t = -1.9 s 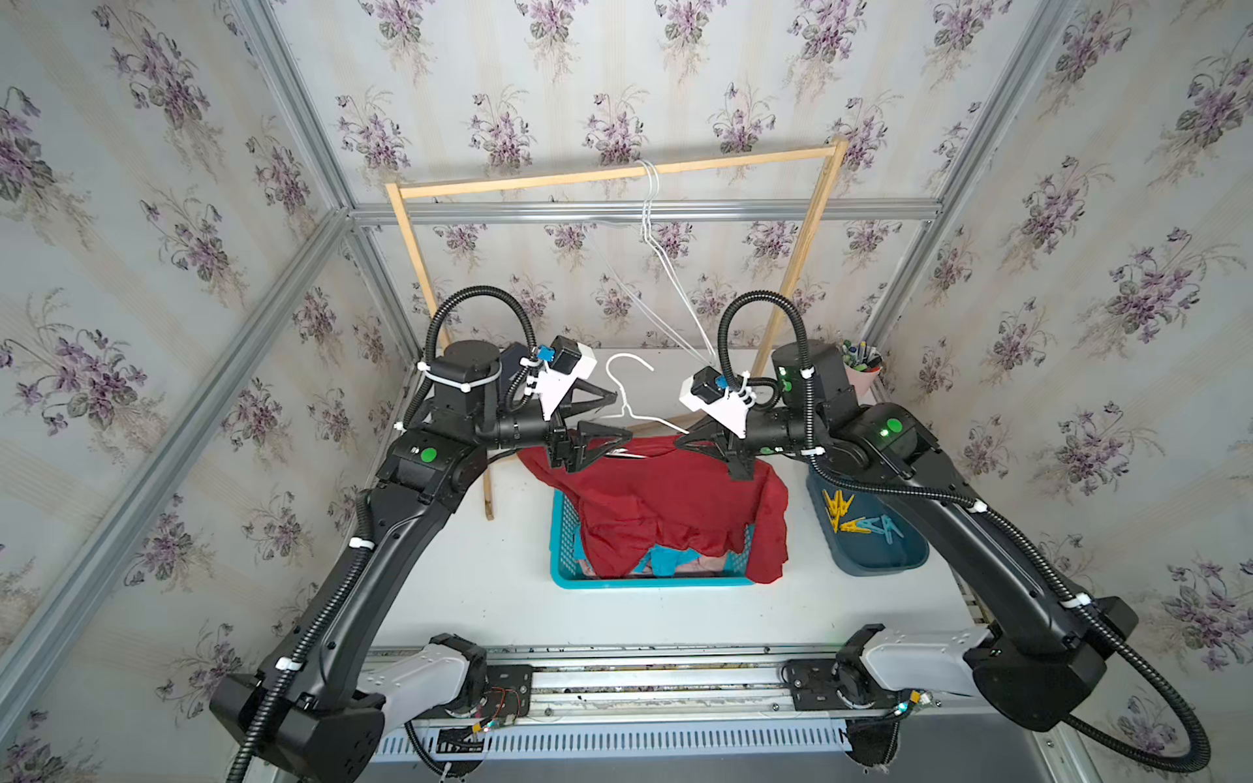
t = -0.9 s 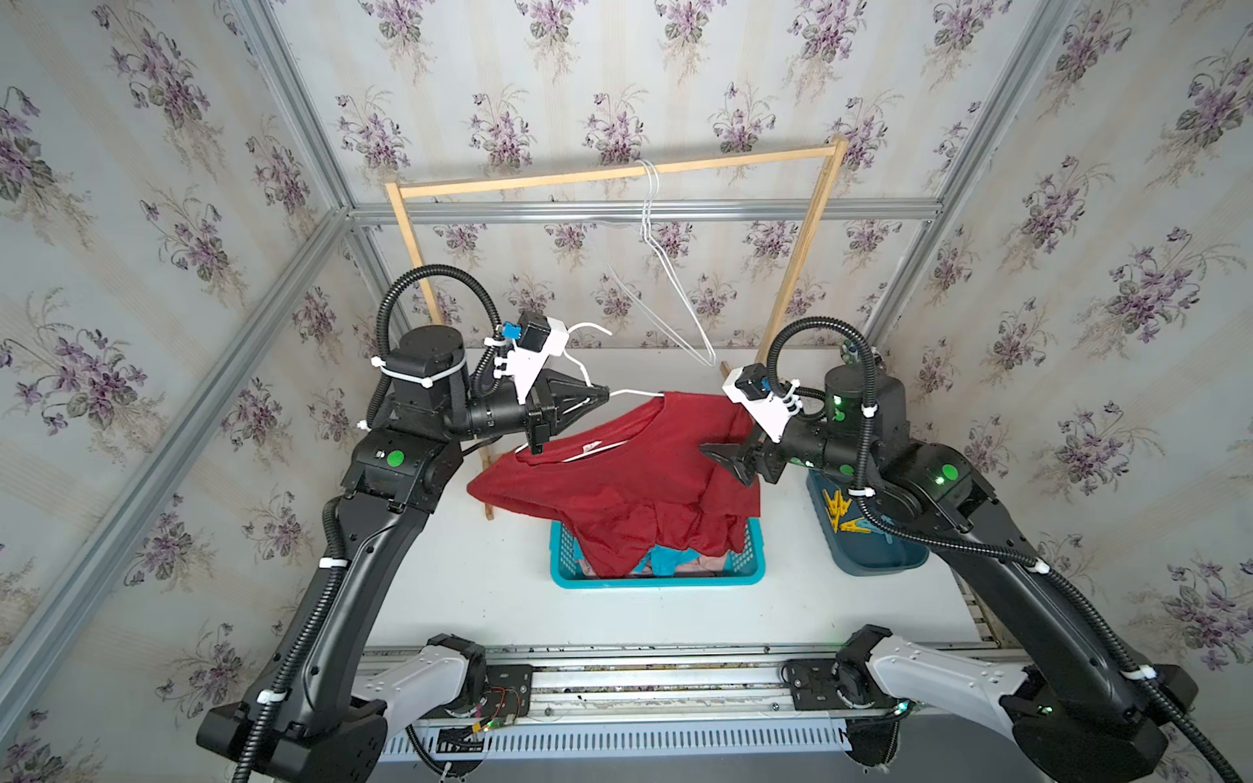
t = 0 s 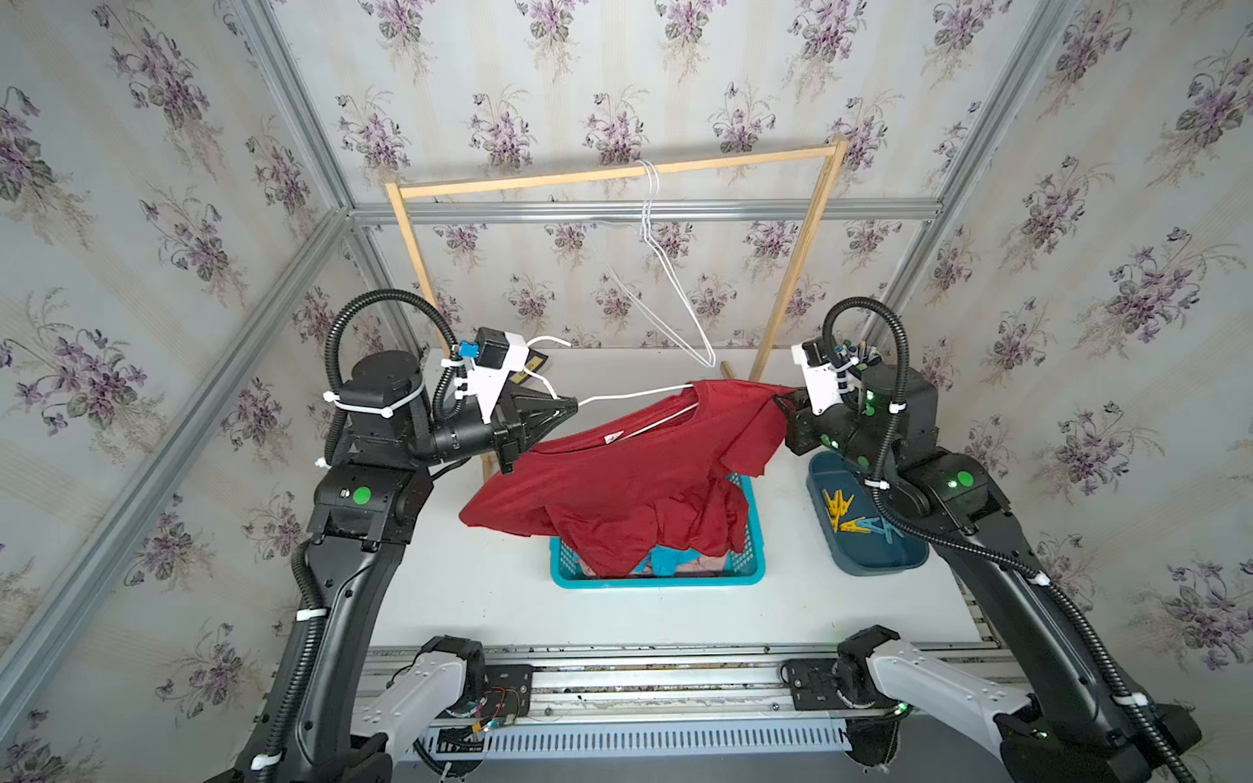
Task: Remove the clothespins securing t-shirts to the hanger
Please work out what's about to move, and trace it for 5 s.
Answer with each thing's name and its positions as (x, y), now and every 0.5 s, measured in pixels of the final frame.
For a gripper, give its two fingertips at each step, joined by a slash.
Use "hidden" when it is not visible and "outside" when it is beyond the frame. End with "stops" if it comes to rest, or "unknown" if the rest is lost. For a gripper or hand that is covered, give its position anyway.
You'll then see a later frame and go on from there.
red t-shirt: (636, 472) (630, 470) (609, 489) (621, 493) (629, 487) (629, 485) (627, 485) (626, 485) (630, 497) (641, 516) (650, 519)
white wire hanger: (578, 409) (593, 401) (611, 390) (670, 366) (691, 353) (690, 348) (685, 345) (679, 343) (674, 339) (668, 323) (640, 327)
robot's left gripper: (578, 406)/(578, 407) (573, 396)/(573, 397) (593, 381)/(593, 382) (646, 351)/(647, 352) (678, 334)/(679, 335) (674, 323)/(675, 324) (664, 318)/(664, 318) (659, 317)/(659, 317) (656, 320)/(657, 320) (651, 298)/(652, 298) (628, 299)/(629, 300)
robot's right gripper: (776, 393)/(779, 392) (799, 395)/(802, 395) (740, 417)/(741, 416) (707, 457)/(708, 456) (689, 506)/(691, 505) (677, 498)/(707, 467) (646, 486)/(676, 451) (596, 496)/(629, 463) (609, 492)/(612, 489) (625, 525)/(627, 523) (664, 506)/(669, 503)

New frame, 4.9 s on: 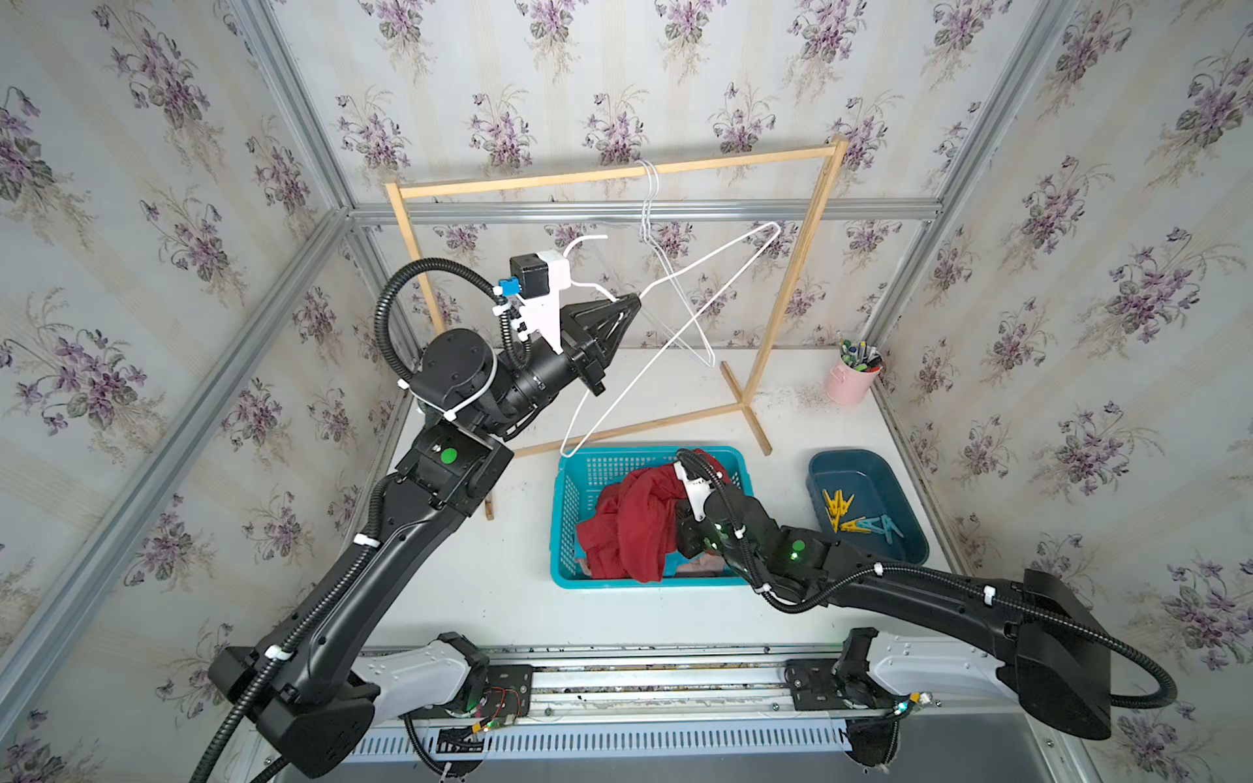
white wire hanger: (652, 321) (593, 352) (568, 410) (543, 468) (559, 472) (594, 457) (598, 452) (558, 441) (496, 376) (481, 305) (506, 272)
robot's left gripper: (636, 297)/(637, 298) (584, 326)/(585, 326) (516, 417)/(517, 418) (567, 444)/(568, 445) (588, 440)/(591, 443) (566, 420)/(593, 450) (579, 436)/(591, 454) (569, 443)/(569, 444) (484, 375)/(484, 375) (493, 262)/(493, 262) (516, 239)/(516, 239)
robot's right gripper: (669, 505)/(670, 504) (650, 505)/(680, 482) (649, 478)/(675, 437) (586, 464)/(597, 419) (586, 442)/(587, 437) (617, 423)/(617, 419) (620, 429)/(620, 425) (618, 449)/(628, 400) (649, 414)/(682, 365) (710, 382)/(758, 351) (751, 369)/(801, 358)

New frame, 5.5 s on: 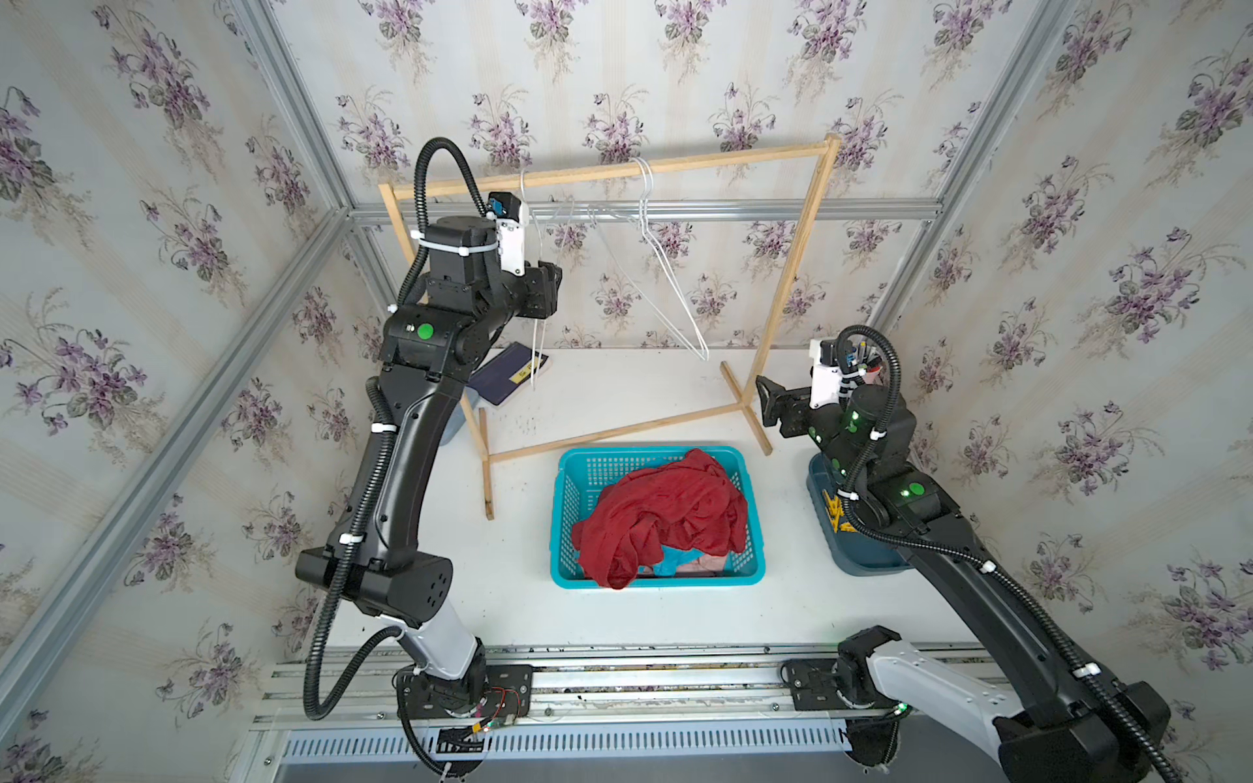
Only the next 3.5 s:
robot's left gripper: (524, 265)/(557, 269) (505, 304)/(566, 325) (474, 455)/(528, 463) (472, 463)/(522, 467) (485, 452)/(531, 454) stops
robot's right gripper: (761, 378)/(811, 370) (794, 396)/(849, 399) (822, 423)/(875, 437) (816, 446)/(868, 457) (807, 449)/(857, 458) (802, 448)/(851, 457) stops

